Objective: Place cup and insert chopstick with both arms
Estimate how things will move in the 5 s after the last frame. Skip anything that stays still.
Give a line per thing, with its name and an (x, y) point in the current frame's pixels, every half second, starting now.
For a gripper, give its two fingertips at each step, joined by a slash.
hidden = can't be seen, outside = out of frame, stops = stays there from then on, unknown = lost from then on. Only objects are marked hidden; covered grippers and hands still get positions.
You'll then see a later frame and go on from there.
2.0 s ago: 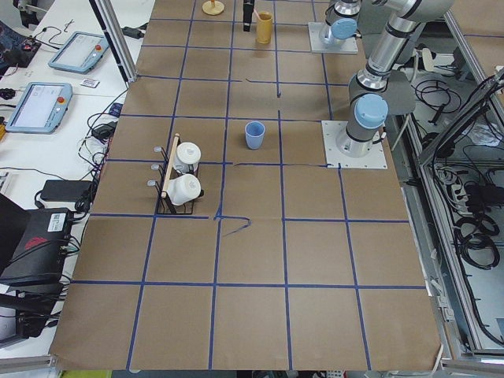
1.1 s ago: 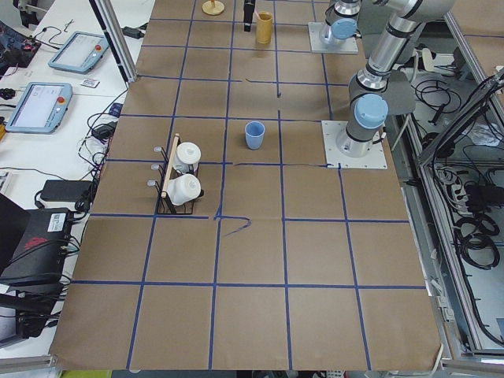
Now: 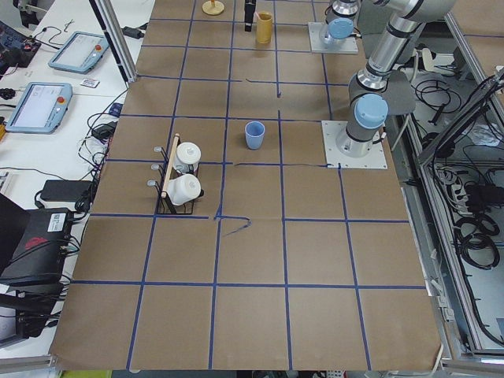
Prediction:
robot's right gripper: outside outside outside (247, 8)/outside (249, 10)/outside (251, 12)/(251, 2) (251, 12)/(251, 4) stops

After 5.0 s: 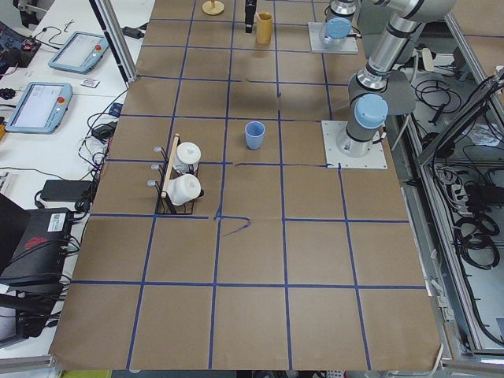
light blue cup: (254, 135) (254, 135) (254, 135) (254, 135) (254, 135) (255, 135) (255, 135) (253, 126) (250, 112) (246, 97) (236, 83)
pink chopstick: (261, 24) (261, 24) (261, 24) (261, 24) hidden hidden (259, 9) hidden hidden hidden hidden
robot's left gripper: (249, 34)/(250, 18) (248, 38)/(250, 23) (249, 39)/(250, 23) (251, 44)/(252, 29) (261, 82)/(261, 67) (263, 115)/(263, 101) (262, 129)/(264, 116) (262, 128)/(263, 123) (257, 124)/(257, 123) (247, 99)/(246, 99) (236, 70)/(235, 70)
robot's right gripper: (253, 11)/(253, 7) (253, 10)/(253, 8) (251, 8)/(251, 7) (250, 4)/(250, 3) outside outside outside outside stops

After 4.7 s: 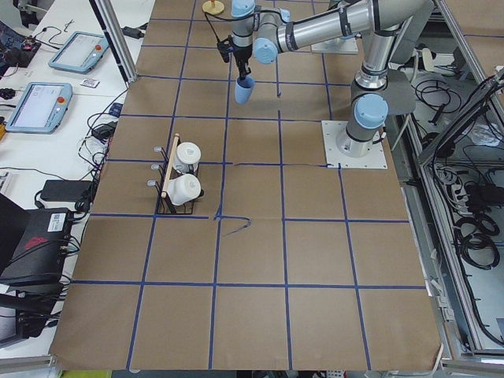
light blue cup: (244, 90) (229, 77) (217, 68) stops
pink chopstick: hidden hidden hidden hidden hidden (235, 10) (222, 20) (212, 30) (209, 38) (209, 45) (209, 52)
robot's left gripper: (243, 82)/(243, 82) (226, 62)/(225, 61) (216, 59)/(216, 58) (213, 60)/(211, 52) (208, 42)/(208, 26) (234, 32)/(238, 17) (259, 41)/(260, 25) (243, 48)/(243, 32) (234, 49)/(235, 33) stops
robot's right gripper: outside outside outside outside outside outside (217, 0)/outside (207, 12)/(207, 12) (207, 20)/(207, 19) (207, 26)/(207, 25) (206, 29)/(207, 25)

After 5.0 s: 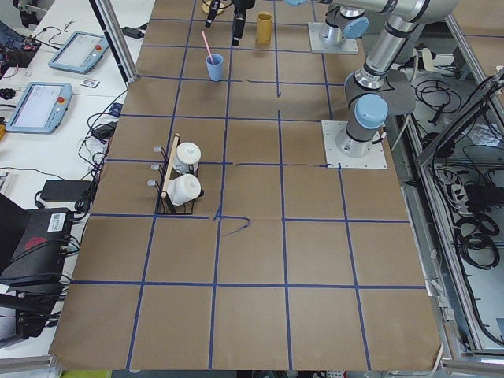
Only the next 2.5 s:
robot's right gripper: (206, 29)/(207, 25) (203, 17)/(206, 10) outside outside outside outside

